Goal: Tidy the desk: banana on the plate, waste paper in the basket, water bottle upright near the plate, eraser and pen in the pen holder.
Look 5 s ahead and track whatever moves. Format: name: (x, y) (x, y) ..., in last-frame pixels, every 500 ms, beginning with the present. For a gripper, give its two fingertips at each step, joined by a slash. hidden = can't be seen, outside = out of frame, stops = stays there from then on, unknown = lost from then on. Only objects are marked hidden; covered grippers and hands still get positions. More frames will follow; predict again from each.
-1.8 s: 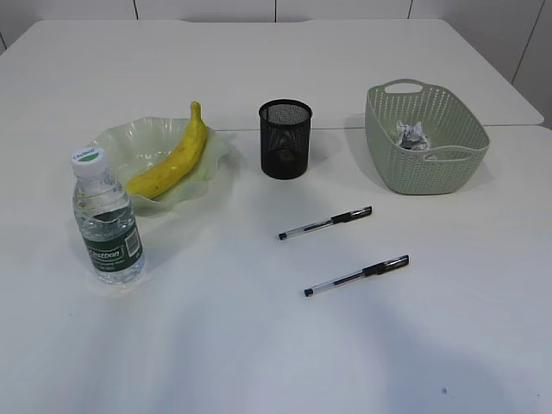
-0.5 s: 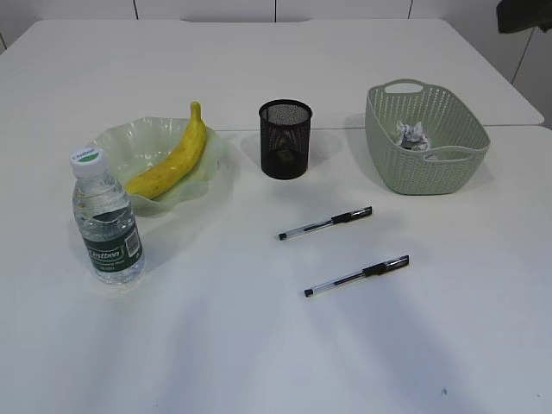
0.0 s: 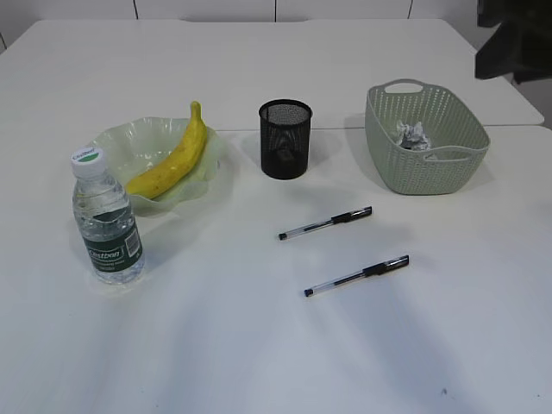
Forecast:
robot's right gripper: (481, 66)/(514, 69) (455, 104)/(487, 109) (434, 139)/(463, 153) (404, 190)/(429, 206) (383, 235)/(404, 252) (368, 253)/(386, 271) (363, 255)/(379, 274) (364, 263)/(379, 282) (374, 262)/(389, 281) (379, 260)/(394, 279) (371, 250)/(386, 267)

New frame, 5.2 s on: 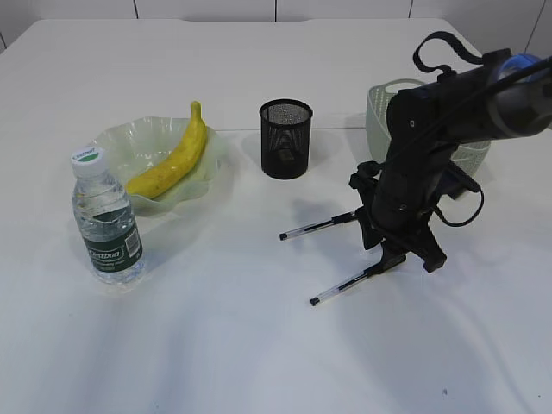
robot's right gripper: (371, 247)/(386, 265) (382, 261)/(399, 277) (377, 255)/(393, 271) (378, 260)/(394, 276) (377, 261)/(393, 277) (376, 260)/(392, 276) (381, 258)/(398, 273) (379, 260)/(395, 276) (371, 263)/(386, 279) (374, 268)/(382, 276) (375, 270)/(380, 274)

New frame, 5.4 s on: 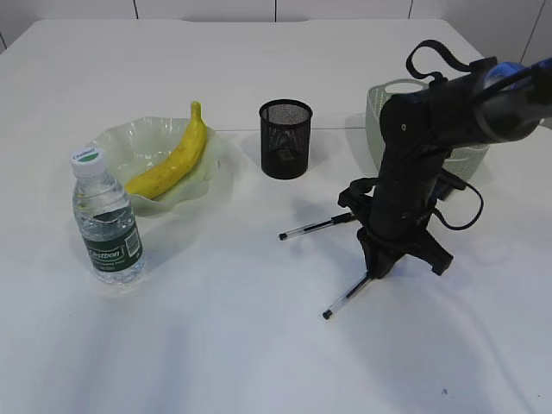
clear pen with black cap: (360, 285) (357, 255) (367, 217) (366, 156) (365, 95) (335, 40) (301, 38) (287, 56) (281, 72) (279, 82) (278, 97)
robot's right gripper: (375, 269)/(380, 273) (368, 239)/(373, 242) (372, 196)/(378, 198) (383, 122)/(389, 123) (373, 65)/(379, 65) (327, 4)/(333, 3) (292, 6)/(297, 4) (273, 33)/(277, 31) (278, 61)/(282, 60) (274, 71)/(278, 69) (272, 81)/(276, 79)

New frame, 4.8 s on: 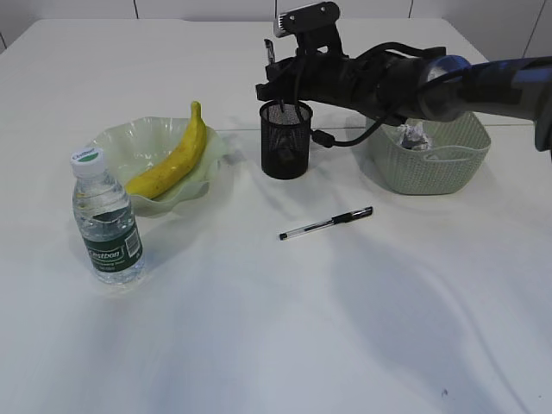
clear pen with black cap: (279, 89) (276, 108) (275, 103) (277, 112) (278, 125) (286, 128) (295, 129) stops
robot's right gripper: (274, 72)/(278, 70) (268, 87)/(272, 86) (267, 86)/(272, 85) (265, 86)/(274, 84) (264, 85)/(275, 82) (276, 61)/(289, 60) (280, 26)/(295, 25) outside outside (345, 46)/(360, 57) (354, 87)/(370, 97)

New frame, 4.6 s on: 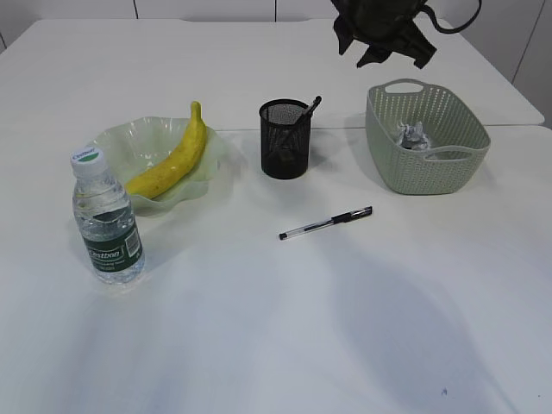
robot's right gripper: (347, 52)/(363, 63) (353, 89)/(369, 99) (358, 106)/(373, 117) (343, 133)/(357, 144) (342, 143)/(356, 155) (342, 147)/(356, 158) (345, 146)/(359, 157) (344, 147)/(358, 158) (339, 175)/(352, 185) (337, 190)/(349, 200) (339, 193)/(350, 204)

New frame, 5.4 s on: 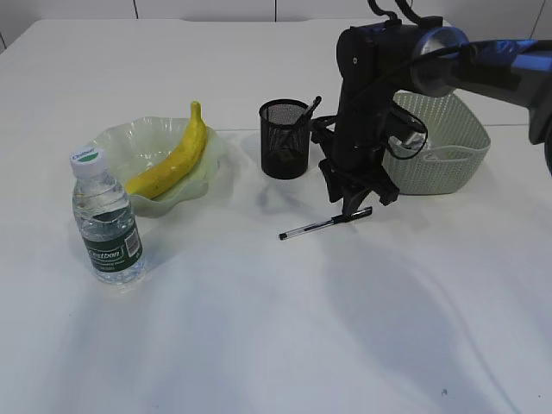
robot's right gripper: (337, 199)/(349, 210) (337, 209)/(348, 219) (336, 215)/(347, 226) (336, 215)/(348, 225) (335, 213)/(346, 223) (333, 220)/(344, 230) (333, 220)/(344, 230) (340, 216)/(351, 227) (341, 208)/(352, 218) (335, 210)/(346, 221) (332, 212)/(342, 223)

